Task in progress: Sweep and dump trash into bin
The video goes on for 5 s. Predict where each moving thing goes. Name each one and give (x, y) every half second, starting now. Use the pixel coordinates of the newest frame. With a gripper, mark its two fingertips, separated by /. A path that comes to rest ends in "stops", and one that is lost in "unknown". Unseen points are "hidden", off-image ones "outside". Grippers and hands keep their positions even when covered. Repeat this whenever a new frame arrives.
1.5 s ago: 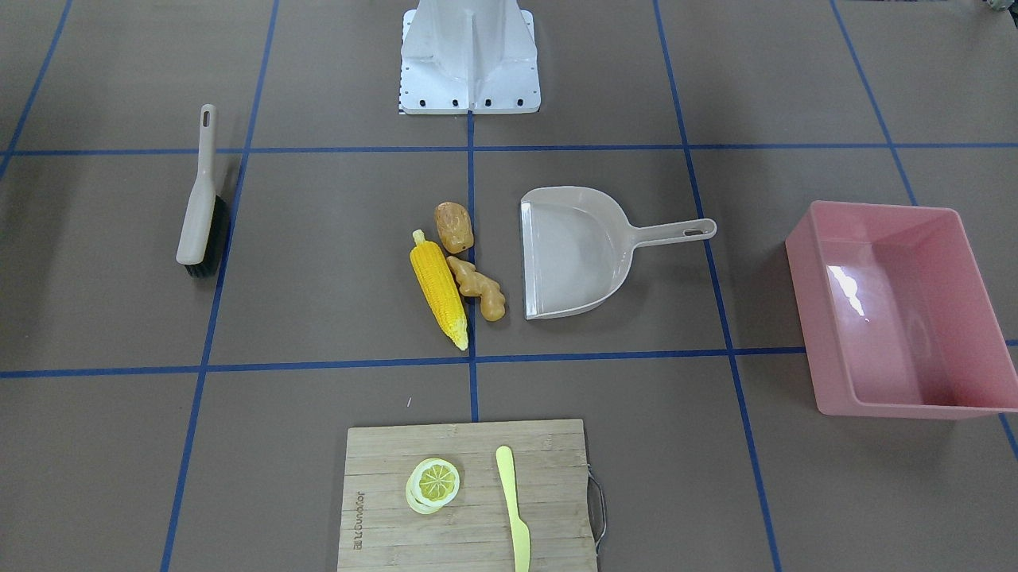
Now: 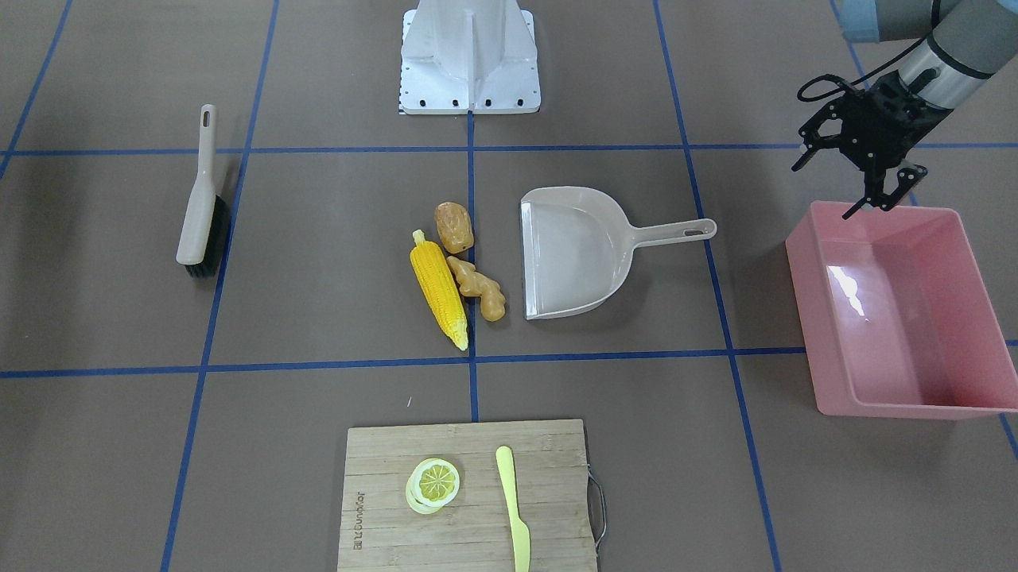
white brush with black bristles: (200, 208) (200, 208) (200, 208) (200, 208) (200, 208) (200, 208) (200, 208) (213, 224) (231, 246) (249, 268) (296, 269)
robot's left gripper: (846, 214)/(799, 172) (785, 234)/(750, 188) (763, 259)/(741, 211) (749, 252)/(732, 205) (752, 256)/(734, 210) (713, 260)/(698, 213) (687, 257)/(674, 210) stops
robot's right gripper: outside (33, 244)/outside (150, 198)/(92, 199) (213, 168)/(159, 167) (224, 154)/(171, 154) (233, 150)/(181, 151) (225, 154)/(189, 155) (219, 156)/(202, 157) (214, 158)/(199, 159) (246, 190)/(229, 191) (305, 203)/(288, 204)

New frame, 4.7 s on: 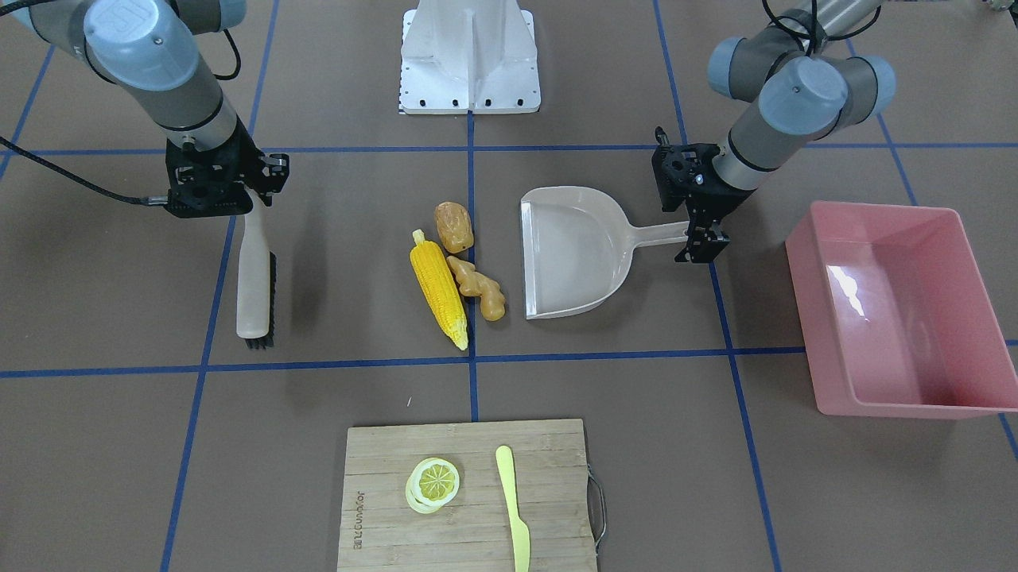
white brush with black bristles: (254, 275) (315, 266) (364, 259) (391, 256) (413, 262) (434, 266) (453, 263) (471, 260) (489, 255) (507, 249) (524, 243)
yellow corn cob: (439, 289) (439, 289) (439, 289) (439, 289) (450, 290) (464, 290) (483, 287) (501, 285) (514, 280) (513, 272) (512, 264)
brown potato: (453, 227) (453, 227) (453, 227) (453, 227) (460, 223) (469, 219) (483, 214) (498, 210) (508, 206) stops
ginger root: (479, 288) (479, 288) (479, 288) (479, 288) (486, 288) (498, 287) (516, 283) (535, 280) (551, 278) (563, 280) (574, 281)
robot's right gripper: (264, 200)/(247, 201) (325, 199)/(308, 201) (365, 193)/(349, 194) (389, 195)/(374, 196) (409, 209)/(394, 211) (429, 208)/(415, 210) (441, 210)/(427, 212) (460, 207)/(446, 209) (494, 196)/(479, 198) (529, 186)/(515, 189) (551, 178)/(537, 180)

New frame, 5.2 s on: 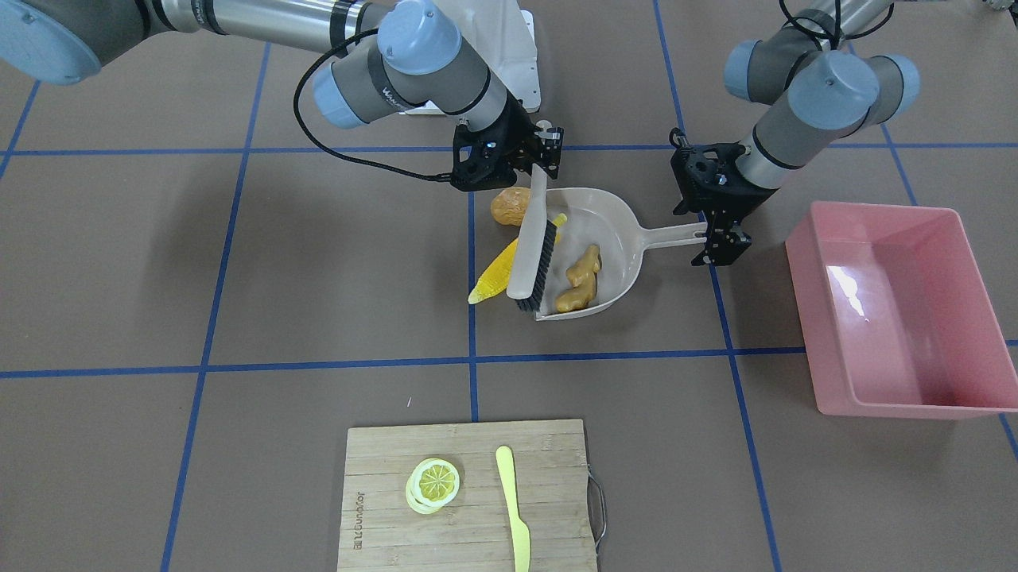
white brush with black bristles: (531, 240) (492, 248) (453, 257) (414, 265) (461, 253) (509, 240) (548, 230) (553, 225) (516, 208) (487, 190) (481, 165)
yellow corn cob: (512, 261) (512, 258) (511, 255) (511, 253) (539, 242) (567, 232) (590, 225) (594, 229) (588, 232) stops
robot's right gripper: (551, 178)/(537, 179) (503, 173)/(489, 174) (423, 168)/(407, 168) (417, 195)/(402, 195) (445, 201)/(431, 201) (507, 180)/(493, 181) (555, 166)/(540, 168) (564, 168)/(550, 170) (534, 166)/(520, 165) (517, 127)/(503, 123) (513, 102)/(500, 98)

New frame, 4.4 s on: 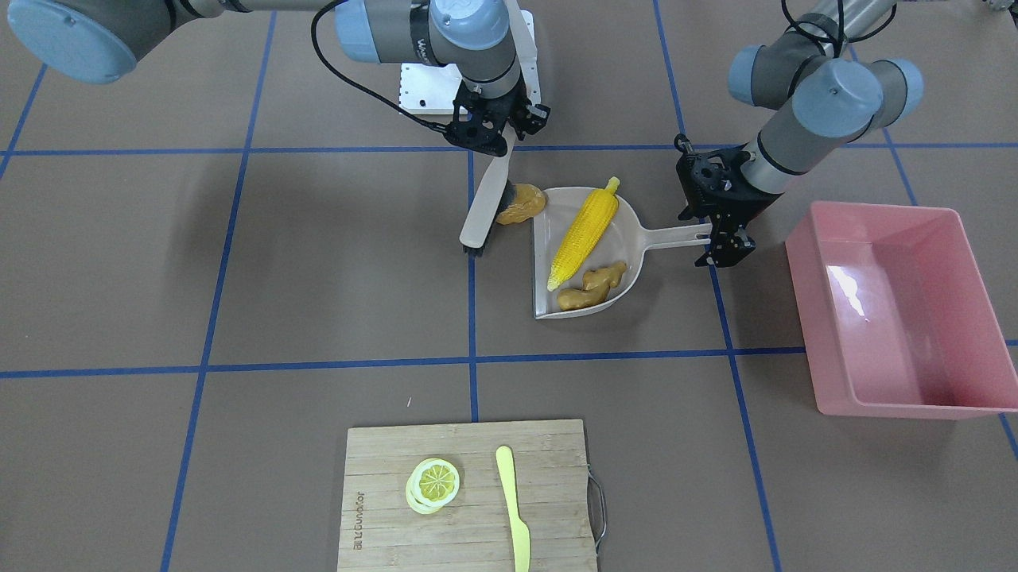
white brush with black bristles: (488, 195) (483, 170) (485, 159) (501, 171) (517, 184) (536, 193) (555, 193) (555, 191) (519, 194) (484, 198) (472, 204)
light grey dustpan: (596, 251) (596, 251) (596, 251) (596, 251) (596, 251) (600, 252) (608, 254) (608, 255) (609, 260) (610, 265) (611, 270)
yellow corn cob: (584, 234) (584, 234) (584, 234) (584, 234) (585, 234) (591, 235) (604, 238) (603, 241) (596, 259) (588, 277) (585, 286)
brown potato: (519, 203) (516, 201) (518, 203) (532, 212) (545, 220) (560, 227) (575, 230) (576, 231) (558, 248) (539, 265) (532, 270)
ginger root: (592, 288) (592, 288) (592, 288) (592, 288) (592, 288) (596, 289) (604, 291) (605, 292) (608, 297) (611, 302) (613, 307)
robot's left gripper: (697, 261)/(683, 222) (693, 255)/(680, 217) (691, 254)/(679, 216) (693, 255)/(681, 219) (694, 256)/(682, 221) (694, 256)/(683, 222) (693, 255)/(683, 225) (694, 256)/(685, 229) (691, 246)/(689, 241) stops
robot's right gripper: (518, 137)/(505, 134) (513, 103)/(500, 99) (516, 102)/(503, 97) (529, 117)/(516, 113) (544, 135)/(531, 132) (561, 141)/(548, 140) (574, 140)/(561, 140) (577, 126)/(563, 128) (548, 112)/(533, 114) (509, 125)/(494, 126) (473, 140)/(459, 140)

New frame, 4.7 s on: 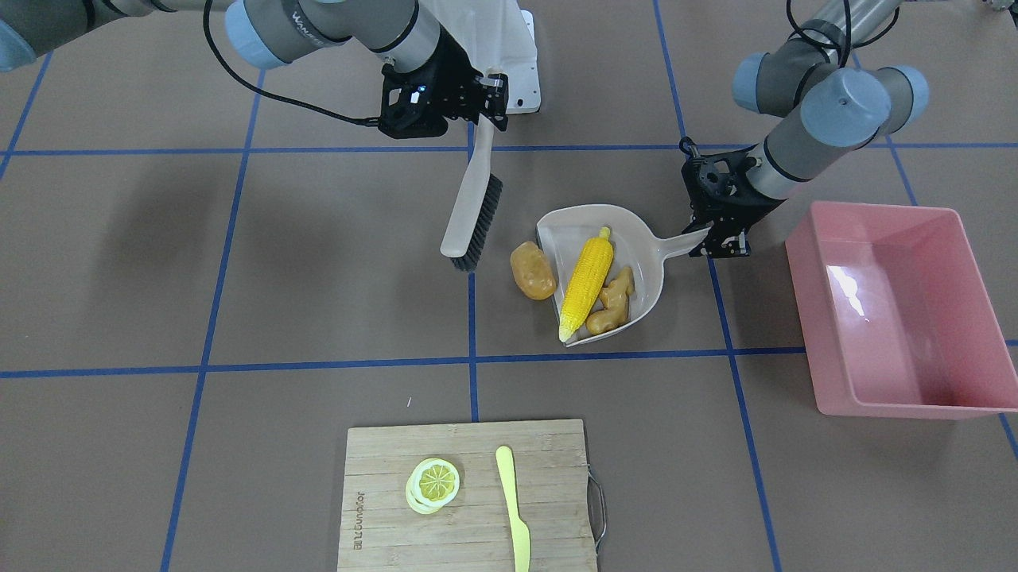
white brush with black bristles: (472, 199) (472, 206) (472, 214) (478, 219) (497, 219) (517, 208) (537, 196) (515, 181) (498, 216) (481, 258) (484, 285)
light grey dustpan: (611, 267) (611, 272) (611, 277) (611, 281) (611, 281) (609, 281) (606, 281) (603, 281) (605, 286) (607, 292) (609, 296)
yellow corn cob: (585, 283) (585, 288) (585, 293) (585, 297) (585, 297) (584, 297) (582, 297) (578, 297) (580, 303) (583, 311) (585, 314)
ginger root: (612, 304) (614, 308) (615, 313) (616, 316) (616, 316) (613, 316) (611, 316) (608, 316) (611, 322) (614, 328) (617, 331)
robot's right gripper: (500, 130)/(486, 131) (461, 146)/(447, 145) (468, 154)/(453, 153) (490, 163)/(476, 163) (510, 153)/(496, 154) (525, 150)/(511, 152) (538, 138)/(524, 140) (522, 115)/(507, 116) (472, 140)/(457, 142) (456, 198)/(442, 200) (467, 230)/(453, 234)

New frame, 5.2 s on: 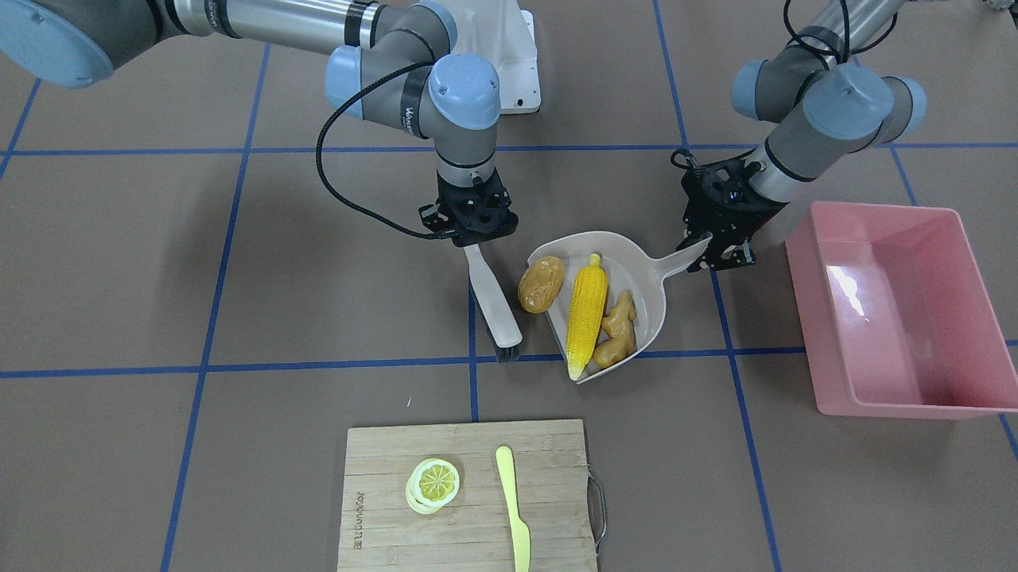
white brush with black bristles: (490, 294) (517, 278) (544, 263) (558, 244) (533, 215) (486, 199) (394, 209) (279, 224) (167, 242) (126, 249) (91, 254)
light grey dustpan: (609, 297) (608, 298) (607, 299) (605, 301) (600, 301) (595, 301) (592, 300) (603, 307) (653, 316) (744, 301) (822, 288)
yellow corn cob: (585, 315) (588, 315) (591, 316) (592, 316) (586, 317) (581, 318) (578, 317) (587, 325) (634, 334) (721, 320) (797, 308)
brown potato: (541, 283) (558, 276) (576, 270) (586, 266) (577, 268) (570, 270) (567, 268) (572, 275) (608, 284) (685, 273) (751, 264)
ginger root: (617, 332) (619, 333) (621, 334) (621, 335) (616, 335) (611, 335) (607, 335) (617, 344) (667, 354) (759, 340) (838, 327)
robot's left gripper: (686, 260)/(685, 259) (685, 260)/(684, 259) (683, 259)/(683, 258) (682, 259)/(682, 258) (676, 258)/(675, 256) (672, 257)/(671, 255) (667, 254)/(667, 253) (672, 256)/(671, 255) (712, 262)/(711, 261) (815, 240)/(814, 239) (944, 176)/(943, 174)
robot's right gripper: (470, 239)/(456, 243) (501, 242)/(487, 246) (536, 212)/(522, 215) (556, 191)/(542, 195) (550, 142)/(535, 146) (479, 133)/(462, 136) (362, 145)/(344, 147) (276, 161)/(257, 162) (171, 162)/(151, 163) (118, 176)/(101, 177) (116, 201)/(99, 202)

